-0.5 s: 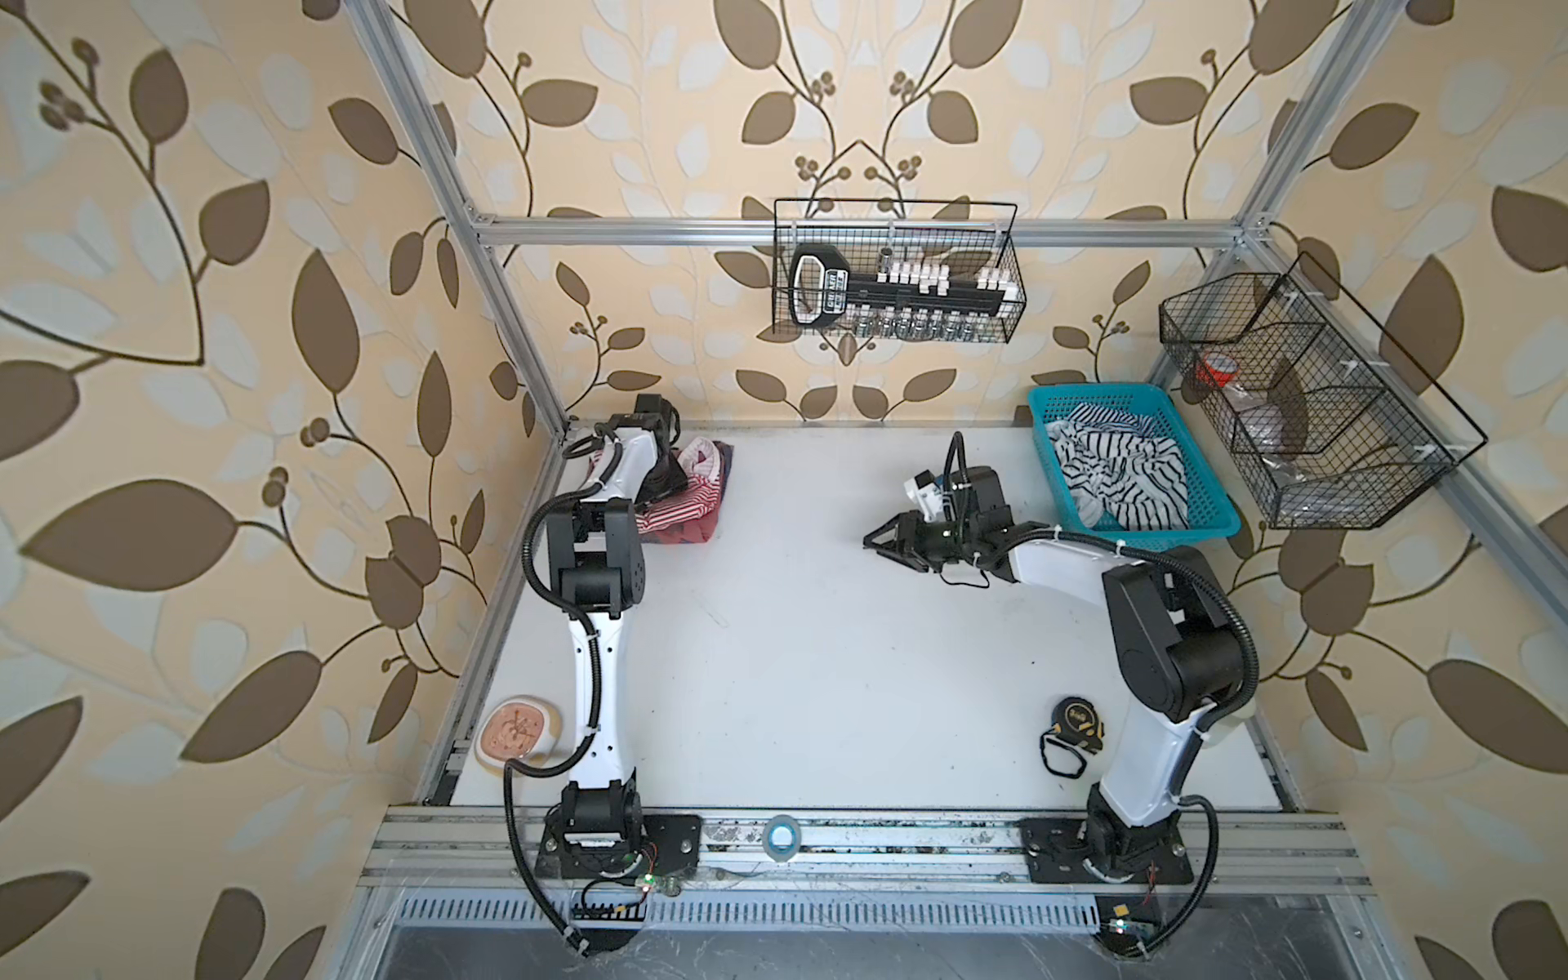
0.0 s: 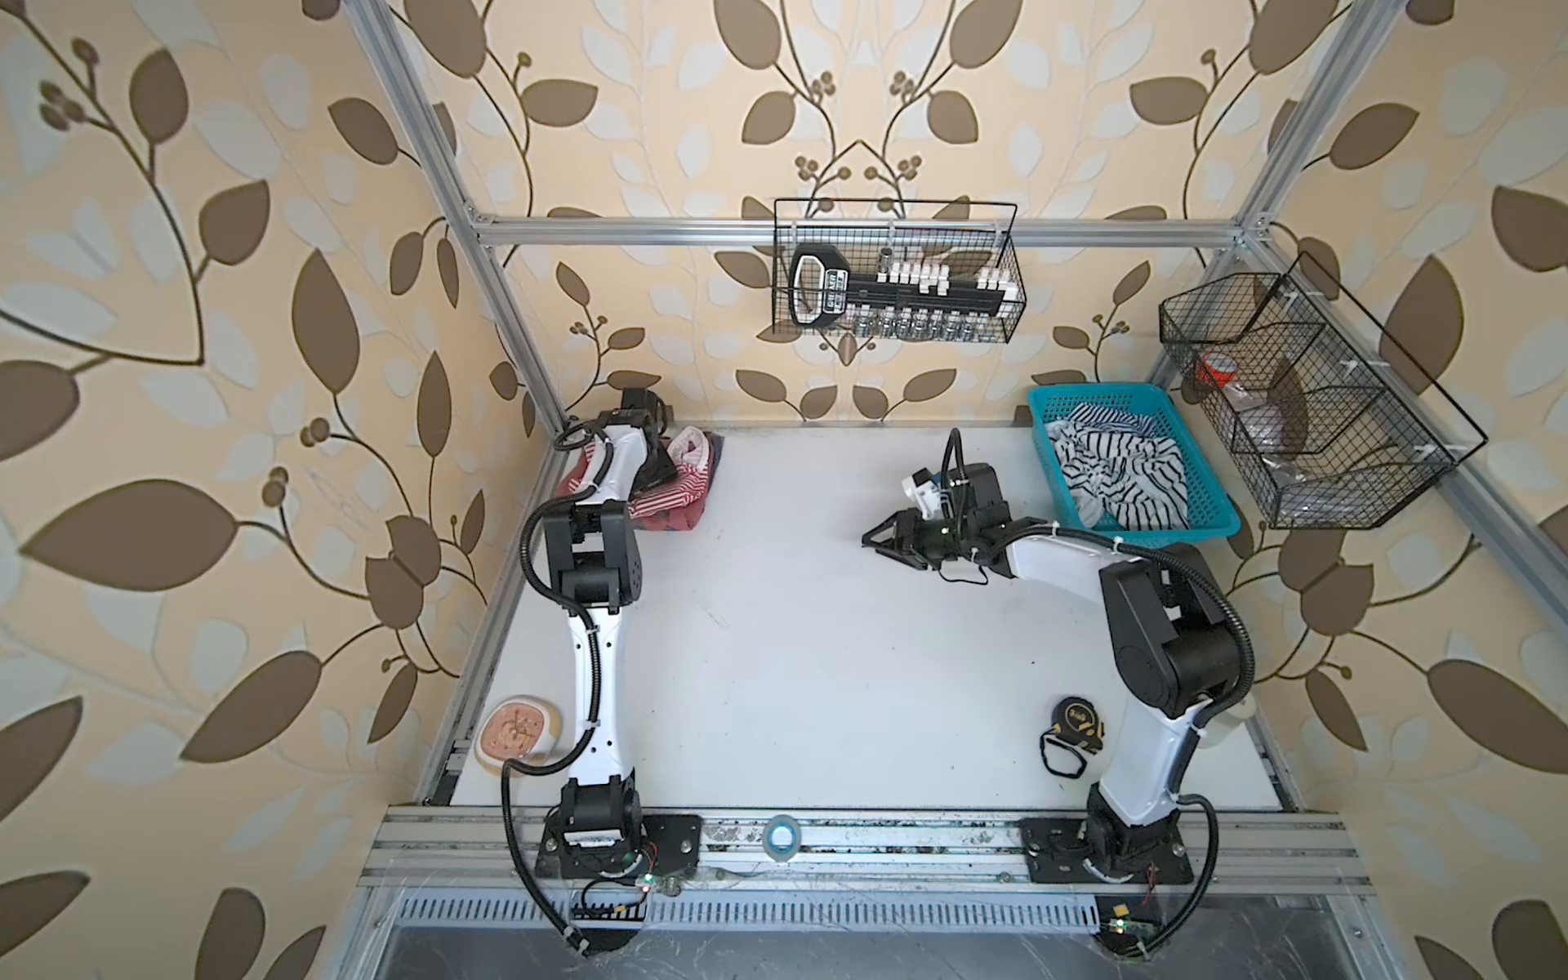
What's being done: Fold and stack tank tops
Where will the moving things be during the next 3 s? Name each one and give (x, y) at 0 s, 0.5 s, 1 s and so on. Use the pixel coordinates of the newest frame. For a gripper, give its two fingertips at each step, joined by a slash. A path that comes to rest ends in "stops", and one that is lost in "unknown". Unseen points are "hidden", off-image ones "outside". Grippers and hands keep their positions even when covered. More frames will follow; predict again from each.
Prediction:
robot's left gripper: (631, 494)/(660, 480) (590, 465)/(643, 438) (601, 539)/(661, 520) (618, 587)/(675, 575) stops
robot's right gripper: (864, 540)/(876, 548) (909, 488)/(937, 500) (1024, 550)/(1078, 555) (1029, 576)/(1085, 582) (1039, 571)/(1098, 577) (1013, 573)/(1071, 570) (1016, 574)/(1074, 572)

